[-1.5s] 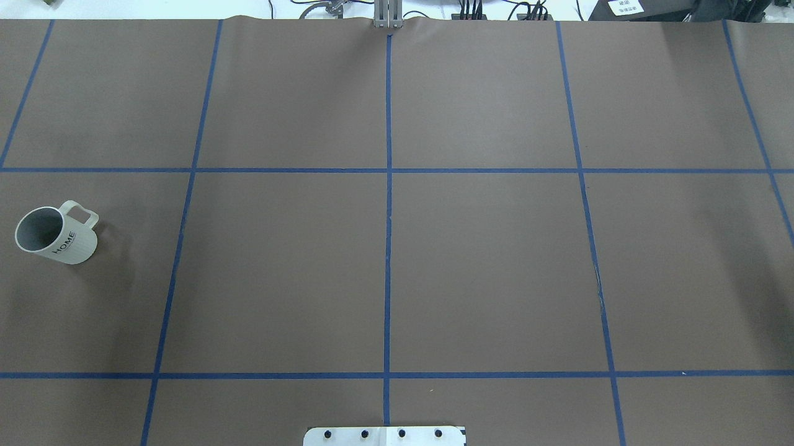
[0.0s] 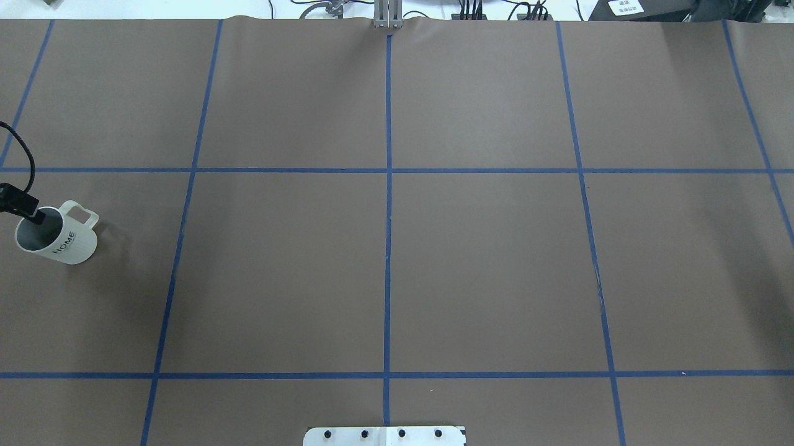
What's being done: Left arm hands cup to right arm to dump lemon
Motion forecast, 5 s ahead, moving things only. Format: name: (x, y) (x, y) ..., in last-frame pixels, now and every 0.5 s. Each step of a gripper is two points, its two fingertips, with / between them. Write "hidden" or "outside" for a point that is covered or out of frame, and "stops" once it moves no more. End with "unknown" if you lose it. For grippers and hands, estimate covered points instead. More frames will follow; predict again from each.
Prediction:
white mug: (57, 233) (57, 233) (57, 233) (57, 233) (60, 234) (66, 236) (75, 209) (119, 175) (197, 153) (273, 162) (314, 156)
yellow lemon: hidden hidden hidden hidden hidden hidden hidden hidden hidden (283, 156) (317, 150)
robot's left gripper: outside/(40, 220) (6, 218)/(50, 225) (23, 218)/(61, 233) (28, 219)/(58, 236) (36, 221)/(56, 236) (47, 219)/(53, 223) (50, 198)/(52, 198) (86, 168)/(88, 169) (166, 152)/(168, 152) (244, 163)/(246, 162) (299, 159)/(301, 158)
robot's right gripper: outside outside outside outside outside outside outside outside (783, 178)/outside (684, 162)/(714, 141) (579, 146)/(615, 128)

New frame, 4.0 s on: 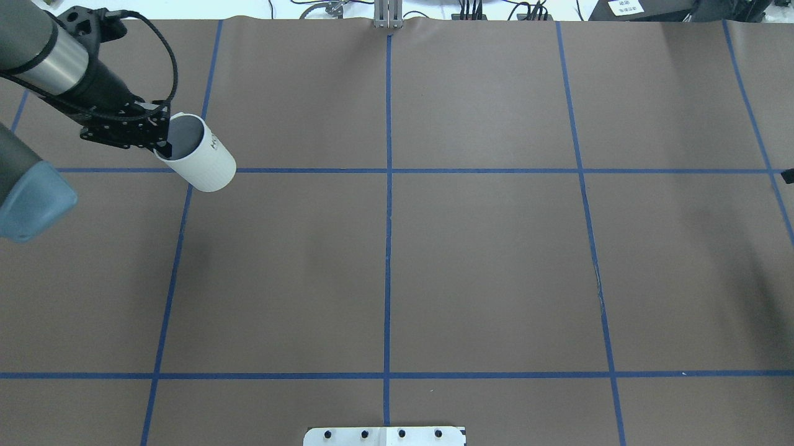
white mug: (196, 152) (272, 161) (314, 156) (352, 149) (387, 143) (402, 141) (417, 150) (422, 160) (427, 168) (431, 174) (434, 181)
yellow lemon: hidden (283, 156) (317, 150) (355, 142) (389, 136) (404, 135) (417, 144) (422, 154) (427, 163) (431, 169) (435, 175)
robot's left gripper: (165, 152)/(167, 152) (244, 163)/(246, 162) (299, 159)/(301, 158) (335, 146)/(337, 145) (363, 147)/(365, 146) (377, 143)/(379, 142) (392, 153)/(393, 152) (397, 164)/(399, 163) (402, 173)/(404, 172) (406, 177)/(407, 176) (409, 185)/(411, 184)
robot's right gripper: (784, 178)/outside (685, 163)/(715, 142) (581, 146)/(616, 128) (490, 171)/(530, 152) (434, 205)/(477, 185) (410, 221)/(457, 200) (401, 215)/(450, 195) (407, 203)/(457, 186) stops

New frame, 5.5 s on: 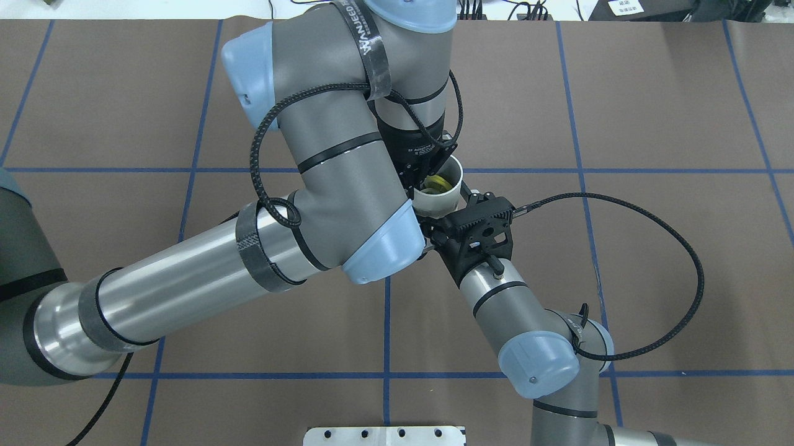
white mug: (438, 188) (440, 192) (442, 193) (439, 194) (453, 181) (542, 164) (624, 164) (666, 172) hidden hidden hidden
yellow lemon: (438, 185) (441, 190) (443, 192) (443, 192) (458, 184) (543, 168) (624, 167) (666, 174) hidden hidden hidden
robot's left gripper: (410, 194)/(412, 193) (413, 202)/(415, 201) (415, 204)/(417, 203) (408, 205)/(429, 194) (380, 172)/(438, 138) (366, 166)/(423, 133) (360, 170)/(417, 138) (360, 171)/(416, 139) stops
robot's right gripper: (406, 201)/(456, 185) (406, 202)/(457, 186) (407, 203)/(453, 188) (407, 202)/(452, 188) (419, 194)/(464, 180) (507, 176)/(551, 165) (592, 171)/(635, 164) (628, 181)/(666, 176) (691, 186)/(726, 182) (782, 209)/outside outside

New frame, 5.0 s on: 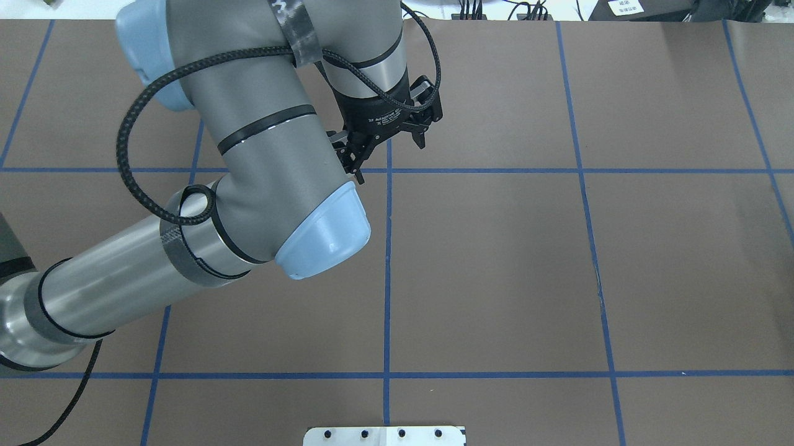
robot's left gripper: (361, 176)/(417, 145) (362, 177)/(417, 146) (361, 176)/(416, 145) (360, 174)/(415, 143) (359, 171)/(414, 140) (358, 168)/(413, 137) (356, 164)/(410, 133) (355, 159)/(410, 127) (346, 148)/(402, 115) (341, 139)/(397, 106) (340, 139)/(396, 105)

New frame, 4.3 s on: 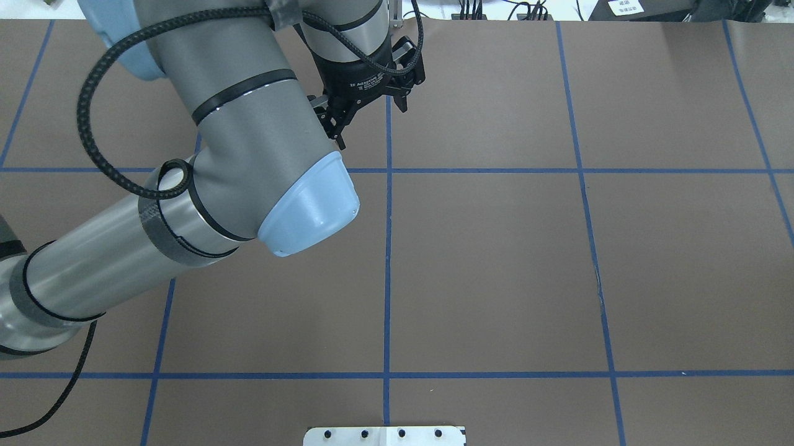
white mug: hidden hidden hidden hidden hidden (734, 14) (661, 19) (594, 26) (541, 61) (490, 101) (460, 124)
robot's left gripper: (342, 142)/(399, 109) (340, 139)/(397, 105) (340, 139)/(396, 105) (339, 140)/(396, 106) (337, 142)/(393, 108) (337, 141)/(393, 108) (337, 135)/(392, 102) (349, 127)/(403, 94) (355, 111)/(409, 78) (384, 96)/(435, 65) (387, 103)/(433, 75)
robot's right gripper: outside outside outside outside outside outside/(749, 24) (640, 2)/(660, 26) (557, 29)/(592, 40) (499, 83)/(538, 82) (456, 122)/(498, 117) (431, 145)/(474, 139)

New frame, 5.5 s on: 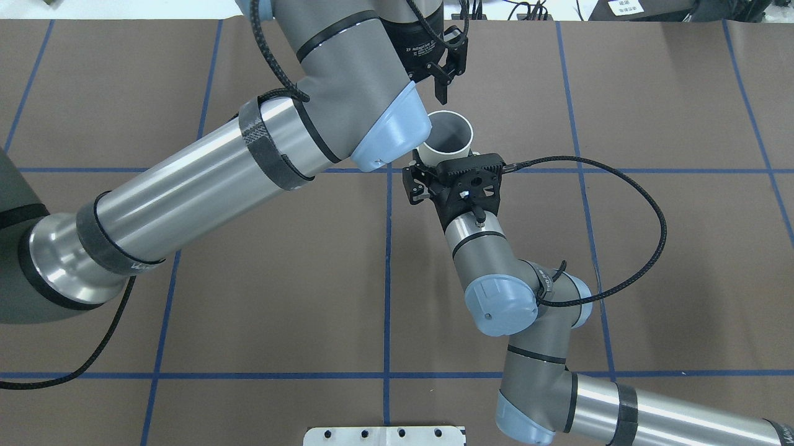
white mug: (443, 139) (444, 140) (443, 142) (444, 143) (445, 143) (444, 142) (444, 141) (443, 140) (446, 140) (419, 130) (357, 108)
robot's left gripper: (394, 125)/(440, 101) (400, 147)/(442, 127) (404, 151)/(440, 134) (405, 152)/(439, 136) (408, 152)/(431, 141) (408, 152)/(428, 143) (414, 150)/(420, 147) (415, 150)/(417, 149) (418, 149)/(420, 148) (416, 127)/(419, 126) (339, 104)/(342, 103)
robot's right gripper: (416, 153)/(460, 147) (409, 152)/(455, 147) (408, 155)/(454, 150) (409, 155)/(454, 149) (409, 155)/(455, 150) (408, 154)/(454, 149) (408, 154)/(455, 149) (408, 155)/(459, 149) (406, 163)/(457, 156) (404, 168)/(455, 161) (416, 159)/(466, 152)

